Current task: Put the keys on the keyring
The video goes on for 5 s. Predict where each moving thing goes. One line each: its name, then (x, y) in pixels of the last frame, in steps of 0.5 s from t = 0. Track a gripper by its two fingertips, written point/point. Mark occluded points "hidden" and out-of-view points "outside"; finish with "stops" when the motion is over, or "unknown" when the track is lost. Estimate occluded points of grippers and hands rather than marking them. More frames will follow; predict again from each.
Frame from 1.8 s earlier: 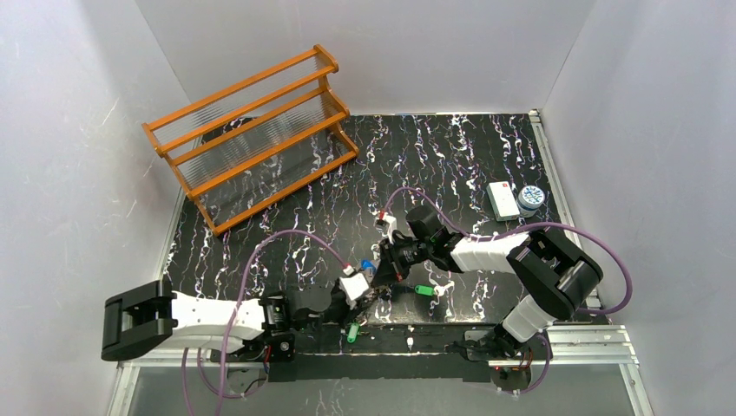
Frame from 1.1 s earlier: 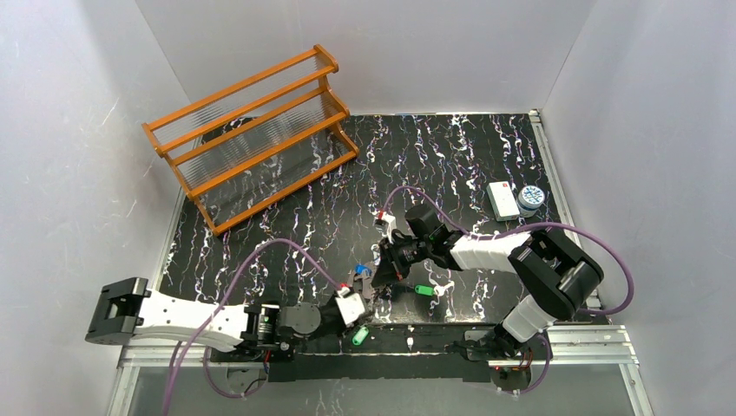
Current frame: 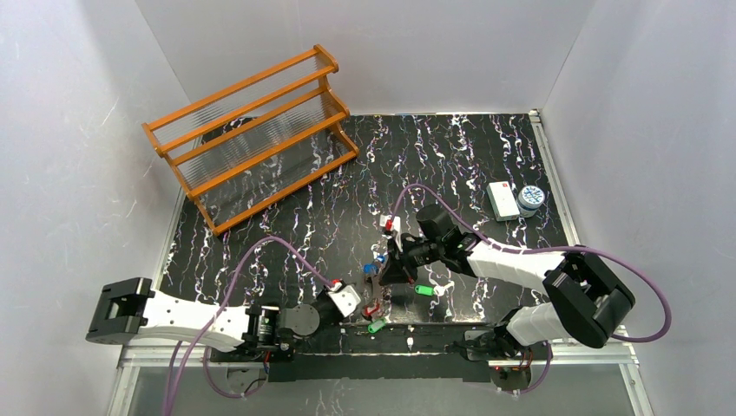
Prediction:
robot's left gripper: (355, 280)/(360, 288) (360, 276)/(366, 286) (371, 283)/(375, 294) (379, 288)/(381, 297) (380, 289)/(380, 292) (375, 288)/(376, 291) (368, 286)/(369, 288) (368, 285)/(369, 288) (368, 285)/(369, 287) (366, 278)/(370, 289) (365, 274)/(370, 288)

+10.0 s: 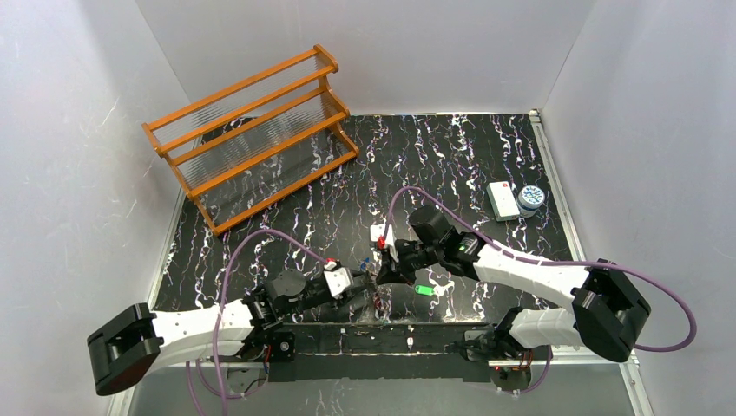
robot's left gripper: (362, 270)/(366, 282) (369, 276)/(371, 285) (374, 274)/(376, 282) (375, 280)/(376, 284) (368, 281)/(369, 284) (366, 270)/(367, 272) (366, 269)/(367, 272) (368, 272)/(369, 275) (368, 274)/(369, 277) (368, 274)/(369, 278) (358, 262)/(362, 273)
robot's right gripper: (376, 281)/(376, 281) (379, 284)/(379, 284) (379, 284)/(379, 284) (379, 284)/(379, 284) (379, 280)/(379, 263) (381, 278)/(382, 261) (376, 270)/(377, 259) (374, 274)/(374, 264) (371, 282)/(370, 273) stops

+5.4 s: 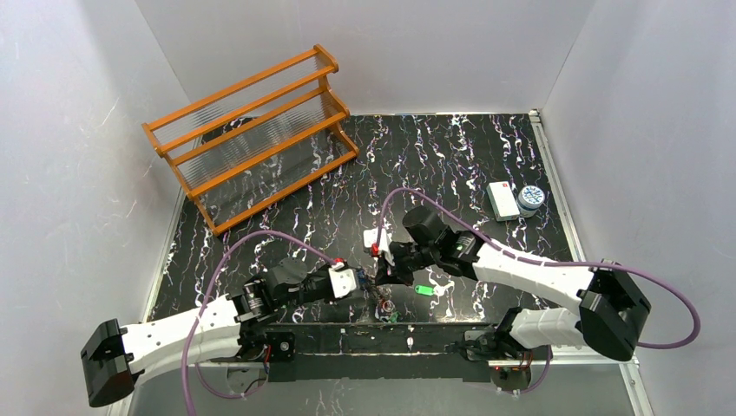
robot's left gripper: (360, 268)/(363, 279) (368, 277)/(370, 288) (369, 283)/(370, 286) (363, 284)/(364, 286) (363, 268)/(364, 270) (363, 264)/(364, 267) (375, 282)/(375, 284) (378, 278)/(379, 280) stops
robot's right gripper: (374, 283)/(374, 283) (371, 288)/(371, 288) (370, 289)/(370, 289) (370, 282)/(371, 269) (369, 285)/(369, 271) (371, 275)/(373, 258) (382, 272)/(387, 255) (389, 280)/(394, 266) (393, 272)/(395, 265) (388, 275)/(388, 269) (385, 278)/(385, 274)

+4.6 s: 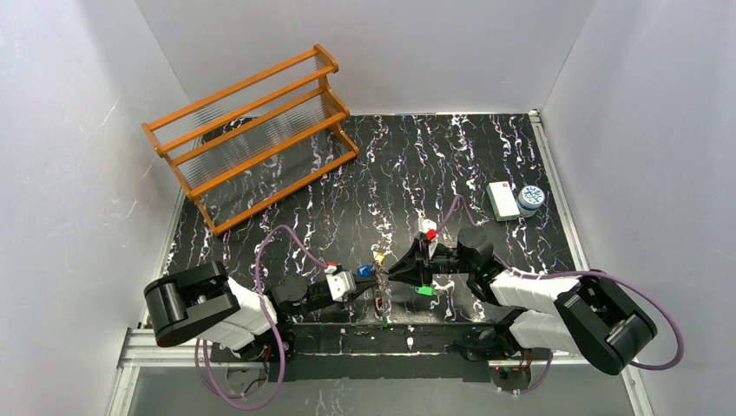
keyring with coloured tagged keys: (378, 287) (377, 286) (376, 288) (374, 288) (382, 285) (386, 247) (406, 225) stops
key with green tag: (430, 290) (430, 290) (430, 290) (430, 290) (430, 290) (430, 290) (430, 290) hidden hidden hidden (383, 247)
robot's left gripper: (377, 276)/(378, 279) (377, 276)/(378, 278) (377, 276)/(377, 278) (376, 274)/(377, 277) (353, 236)/(374, 268) (339, 246)/(362, 278) (384, 264)/(394, 298) (429, 281)/(429, 302) (438, 287)/(437, 296) (437, 289)/(437, 291) (396, 264)/(397, 266)
robot's right gripper: (388, 276)/(388, 270) (384, 279)/(384, 274) (380, 286)/(379, 281) (378, 279)/(378, 279) (379, 269)/(379, 269) (393, 226)/(393, 226) (414, 208)/(414, 208) (417, 211)/(417, 211) stops

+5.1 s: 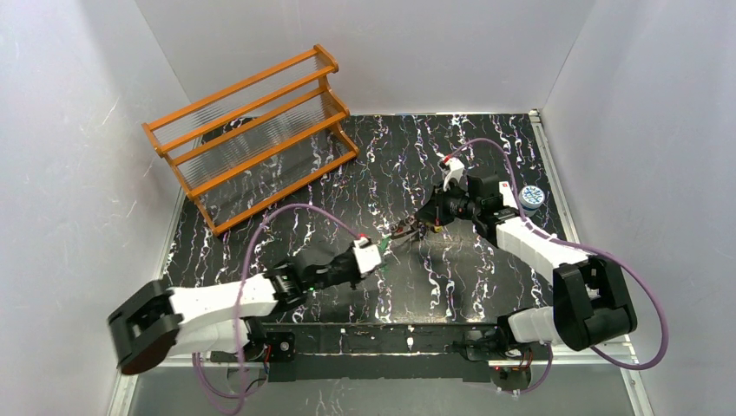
keyring with coloured tagged keys: (408, 230) (380, 255) (364, 252) (366, 260) (366, 270) (364, 275) stops
key with green tag: (383, 247) (365, 262) (356, 273) (357, 286) (357, 298) (354, 300) stops
robot's left gripper: (385, 259)/(386, 261) (348, 254)/(349, 257) (353, 264)/(354, 267) (354, 264)/(355, 266) (349, 258)/(350, 260) (360, 270)/(361, 272) (365, 267)/(366, 269) (368, 267)/(369, 269) (365, 272)/(366, 274) (369, 270)/(369, 272) (371, 271)/(372, 273)
robot's right gripper: (416, 213)/(416, 213) (387, 241)/(387, 241) (364, 265)/(364, 265) (364, 265)/(364, 265) (369, 271)/(369, 271) (370, 273)/(370, 273) (370, 274)/(370, 274) (371, 276)/(371, 276) stops

